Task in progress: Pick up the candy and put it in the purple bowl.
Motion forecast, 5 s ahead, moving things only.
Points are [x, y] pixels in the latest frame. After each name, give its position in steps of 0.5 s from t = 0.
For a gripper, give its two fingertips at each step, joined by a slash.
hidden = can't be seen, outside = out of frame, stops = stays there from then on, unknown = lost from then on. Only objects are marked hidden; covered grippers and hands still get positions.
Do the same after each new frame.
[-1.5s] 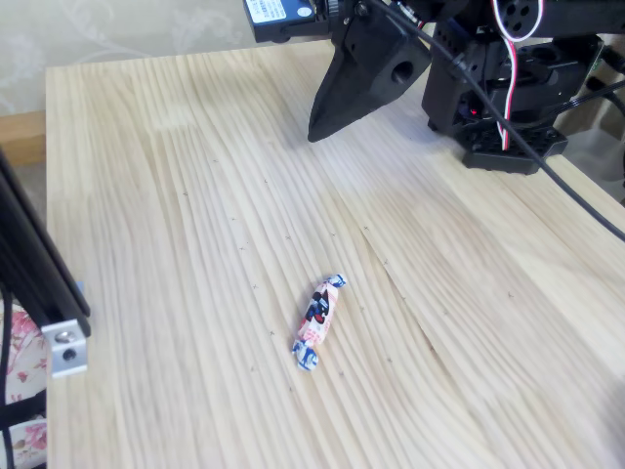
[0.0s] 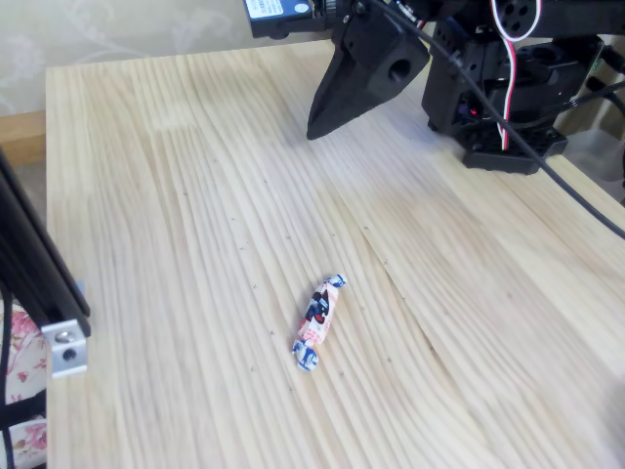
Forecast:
black robot gripper: [311, 139]/[309, 134] [320, 143]/[317, 138] [329, 148]/[325, 142] [335, 155]/[331, 149] [332, 173]/[328, 165] [335, 211]/[330, 202] [342, 263]/[329, 252] [346, 299]/[320, 286] [348, 310]/[313, 295] [343, 314]/[310, 300] [337, 316]/[308, 303]

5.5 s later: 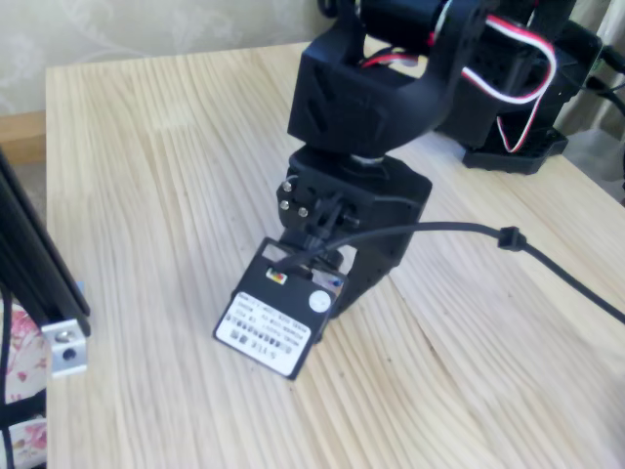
black robot gripper: [330, 318]/[306, 307] [381, 237]/[347, 225] outside outside outside outside outside outside outside outside [305, 125]/[301, 117]

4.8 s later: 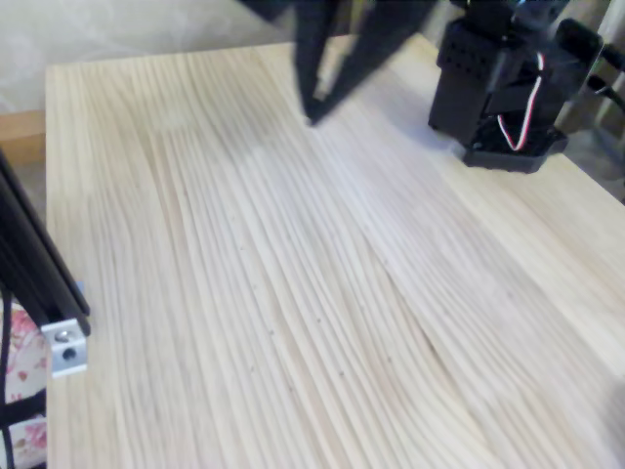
black robot gripper: [313, 125]/[309, 117] [292, 124]/[288, 117] [291, 126]/[288, 121] [301, 131]/[298, 126] [303, 134]/[300, 129] [305, 138]/[302, 133] stops

